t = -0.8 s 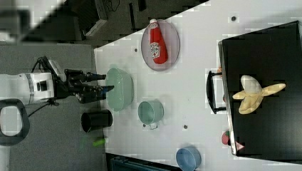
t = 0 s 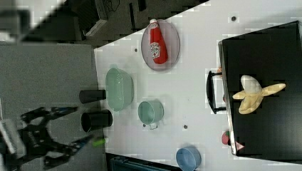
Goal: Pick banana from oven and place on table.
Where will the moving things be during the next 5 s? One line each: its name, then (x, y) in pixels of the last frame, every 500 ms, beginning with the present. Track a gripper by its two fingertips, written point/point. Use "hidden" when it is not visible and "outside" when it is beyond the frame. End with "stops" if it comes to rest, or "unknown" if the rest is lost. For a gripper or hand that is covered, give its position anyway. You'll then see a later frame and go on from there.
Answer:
plush peeled banana: (254, 94) (254, 94) (254, 94) (252, 92) (247, 89) (223, 87) (163, 86) (103, 85) (103, 89) (137, 93) (163, 95)
black two-finger robot gripper: (78, 109)/(93, 137) (150, 101)/(167, 130) (207, 98)/(225, 129) (225, 99)/(240, 124) (232, 98)/(241, 111) (217, 96)/(222, 102) (161, 95)/(168, 100) (106, 94)/(113, 98) (103, 96)/(109, 99) (136, 98)/(141, 102) (162, 100)/(167, 104)

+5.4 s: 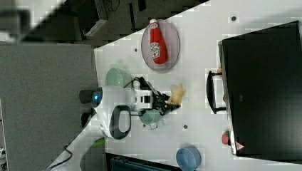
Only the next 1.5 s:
plush peeled banana: (176, 97) (184, 106) (189, 111) (189, 111)
black two-finger robot gripper: (175, 101)/(181, 106) (154, 91)/(164, 103) (125, 88)/(138, 107) (83, 98)/(97, 120)

